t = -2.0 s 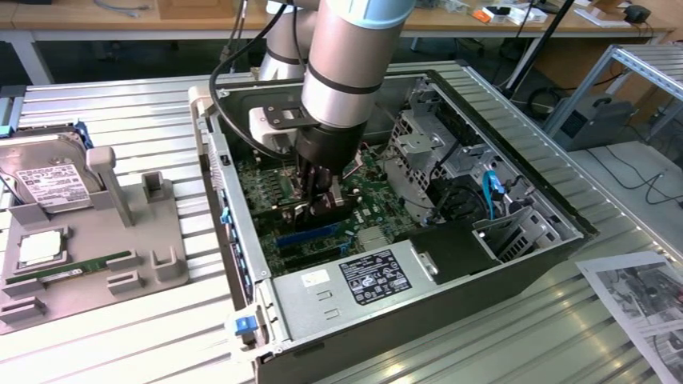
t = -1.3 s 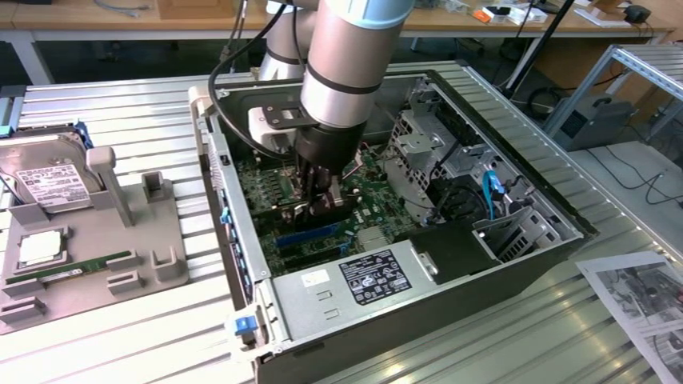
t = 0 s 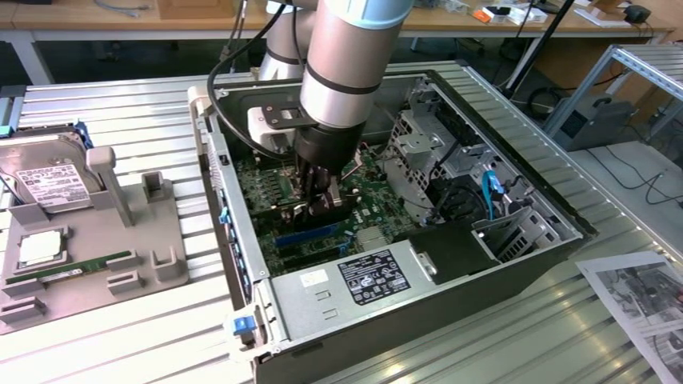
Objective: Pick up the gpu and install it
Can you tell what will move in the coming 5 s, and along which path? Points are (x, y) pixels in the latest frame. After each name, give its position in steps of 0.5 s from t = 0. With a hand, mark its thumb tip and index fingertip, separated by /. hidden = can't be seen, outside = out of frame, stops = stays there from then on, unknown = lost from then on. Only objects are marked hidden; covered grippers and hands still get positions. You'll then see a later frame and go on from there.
human hand: outside outside outside (654, 135)/(634, 148) (660, 243)/(643, 238) (665, 331)/(650, 309) (669, 341)/(649, 309) (673, 349)/(649, 309) stops

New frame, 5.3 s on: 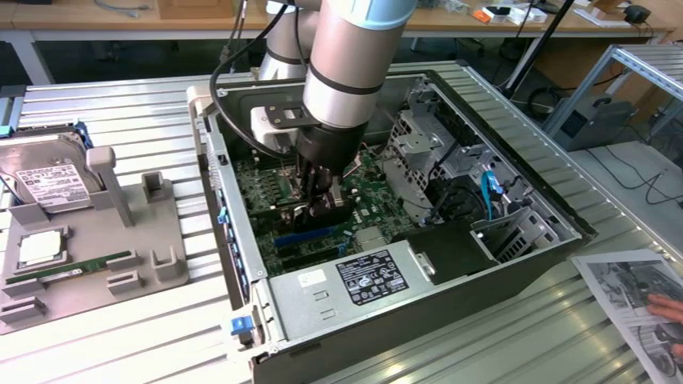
human hand: (671, 349)/(648, 308) (673, 344)/(651, 312) (676, 339)/(655, 315) (678, 335)/(658, 319) stops

